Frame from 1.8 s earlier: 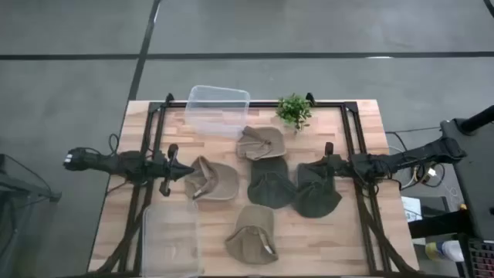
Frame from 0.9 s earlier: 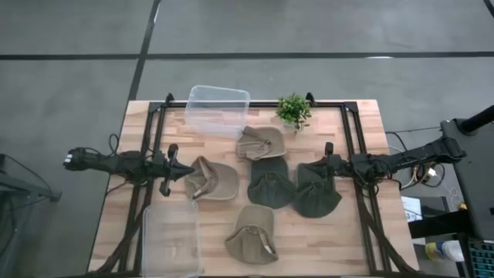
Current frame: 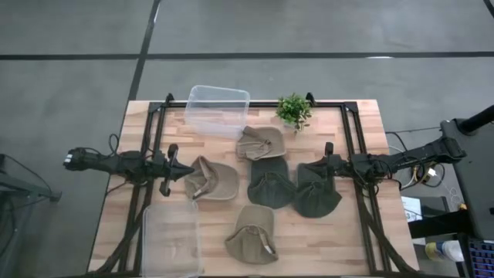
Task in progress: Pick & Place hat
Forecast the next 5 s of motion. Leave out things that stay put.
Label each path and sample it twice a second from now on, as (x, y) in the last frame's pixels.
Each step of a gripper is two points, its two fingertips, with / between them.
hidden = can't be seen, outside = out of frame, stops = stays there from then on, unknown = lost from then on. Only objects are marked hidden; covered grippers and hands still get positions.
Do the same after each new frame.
robot's right gripper: (304, 166)/(304, 166) (304, 166)/(304, 166) (306, 182)/(306, 182) (305, 182)/(303, 173) (305, 166)/(308, 156) (316, 160)/(321, 152) (326, 175)/(335, 169) (327, 181)/(337, 177) (320, 185)/(328, 182) (324, 182)/(325, 182) (323, 173)/(323, 173)

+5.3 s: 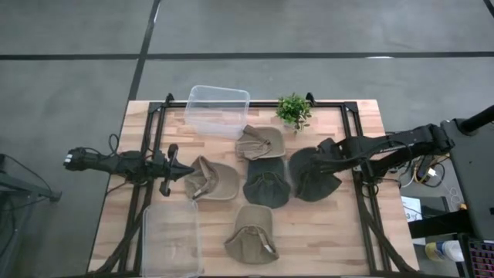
dark green cap: (313, 175) (309, 169) (305, 164) (298, 157) (283, 155) (259, 162) (250, 166) (247, 167) (242, 150) (236, 130) (229, 109)
robot's left gripper: (194, 171)/(194, 171) (194, 171)/(194, 171) (192, 169)/(192, 169) (192, 161)/(192, 161) (194, 153)/(193, 158) (205, 153)/(207, 160) (220, 154)/(222, 161) (223, 153)/(227, 160) (226, 153)/(226, 154) (221, 135)/(222, 135) (207, 103)/(207, 104)
robot's right gripper: (327, 165)/(327, 165) (320, 159)/(320, 159) (320, 157)/(320, 157) (314, 149)/(314, 149) (299, 146)/(299, 146) (274, 148)/(274, 148) (262, 152)/(262, 151) (258, 152)/(258, 152) (256, 152)/(257, 150) (259, 152)/(263, 141) (270, 136)/(277, 121)

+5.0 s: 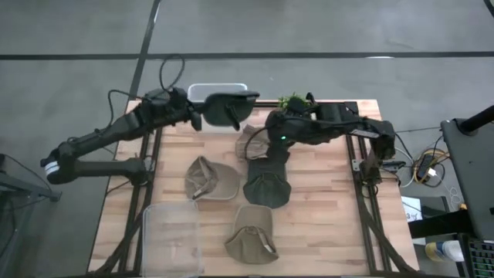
dark green cap: (229, 109) (224, 103) (220, 97) (219, 104) (218, 111) stops
robot's left gripper: (207, 103)/(207, 104) (199, 90)/(199, 90) (197, 93)/(197, 93) (202, 103)/(203, 103) (197, 110)/(202, 110) (187, 99)/(195, 101) (184, 98)/(190, 102) (193, 112)/(196, 120) (196, 135)/(195, 144) (198, 144)/(196, 155) (197, 144)/(195, 154)
robot's right gripper: (270, 136)/(277, 121) (273, 137)/(279, 122) (274, 143)/(280, 129) (277, 148)/(281, 134) (276, 151)/(281, 136) (276, 153)/(281, 139) (288, 170)/(294, 159) (280, 187)/(286, 177) (283, 180)/(291, 172) (288, 167)/(297, 163) (283, 169)/(291, 166)

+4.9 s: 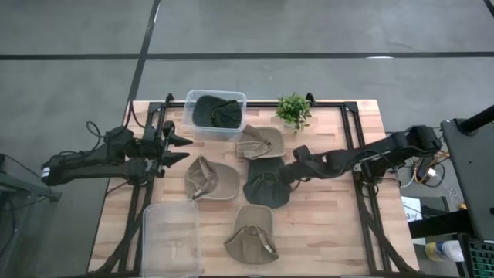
dark green cap: (266, 183) (266, 183) (271, 181) (272, 176) (261, 171) (249, 170) (240, 166) (238, 162) (236, 147) (228, 114) (212, 94)
robot's left gripper: (197, 144)/(195, 154) (198, 144)/(196, 155) (198, 144)/(197, 154) (201, 146)/(200, 154) (209, 148)/(209, 155) (213, 151)/(214, 156) (216, 152)/(217, 157) (217, 154)/(217, 155) (215, 142)/(215, 142) (206, 111)/(206, 111) (191, 95)/(191, 95)
robot's right gripper: (283, 169)/(292, 166) (279, 173)/(287, 170) (280, 170)/(281, 169) (282, 164)/(282, 163) (268, 156)/(268, 156) (253, 157)/(253, 157) (244, 152)/(244, 152) (244, 151)/(245, 149) (259, 151)/(263, 139) (265, 157)/(270, 141) (267, 161)/(271, 146)

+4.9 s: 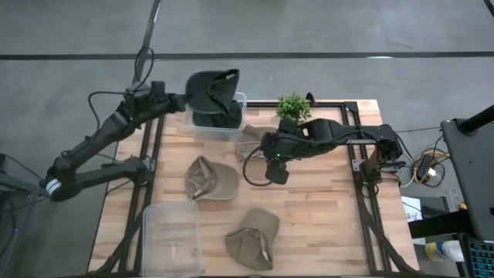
dark green cap: (211, 92) (216, 104) (218, 110) stops
tan cap: (253, 239) (253, 239) (253, 239) (253, 239) (253, 239) (253, 239) (253, 239) (252, 239) (251, 239) (253, 234) (255, 228)
robot's left gripper: (191, 95)/(191, 95) (198, 108)/(198, 108) (197, 116)/(199, 115) (192, 112)/(198, 112) (187, 107)/(193, 109) (191, 114)/(195, 119) (196, 117)/(199, 123) (196, 116)/(199, 123) (197, 115)/(201, 122) (200, 116)/(204, 123) (206, 120)/(210, 126)
robot's right gripper: (267, 160)/(271, 145) (270, 163)/(274, 149) (271, 165)/(275, 150) (271, 165)/(275, 151) (271, 166)/(276, 152) (276, 190)/(281, 178) (283, 213)/(290, 204) (276, 233)/(285, 227) (272, 232)/(280, 227) (274, 223)/(274, 223) (264, 208)/(265, 207)

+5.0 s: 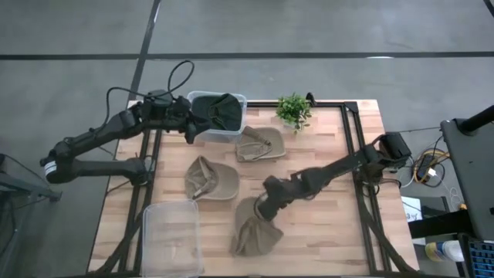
tan cap: (255, 228) (253, 203) (250, 178) (249, 167) (249, 165) (247, 161) (245, 157) (207, 177) (183, 197) (180, 218) (178, 230)
robot's left gripper: (206, 120)/(210, 126) (214, 134)/(216, 140) (223, 145)/(224, 151) (226, 148)/(228, 154) (231, 150)/(233, 156) (231, 150)/(232, 150) (224, 145)/(224, 145) (195, 151)/(196, 151) (167, 172)/(167, 172) (154, 200)/(154, 200) (167, 204)/(167, 204)
robot's right gripper: (264, 208)/(265, 207) (261, 183)/(261, 183) (259, 159)/(260, 159) (265, 156)/(265, 156) (262, 154)/(263, 154) (261, 154)/(262, 153) (262, 161)/(265, 152) (274, 161)/(275, 148) (273, 159)/(275, 145) (272, 164)/(273, 150) (272, 165)/(272, 151)

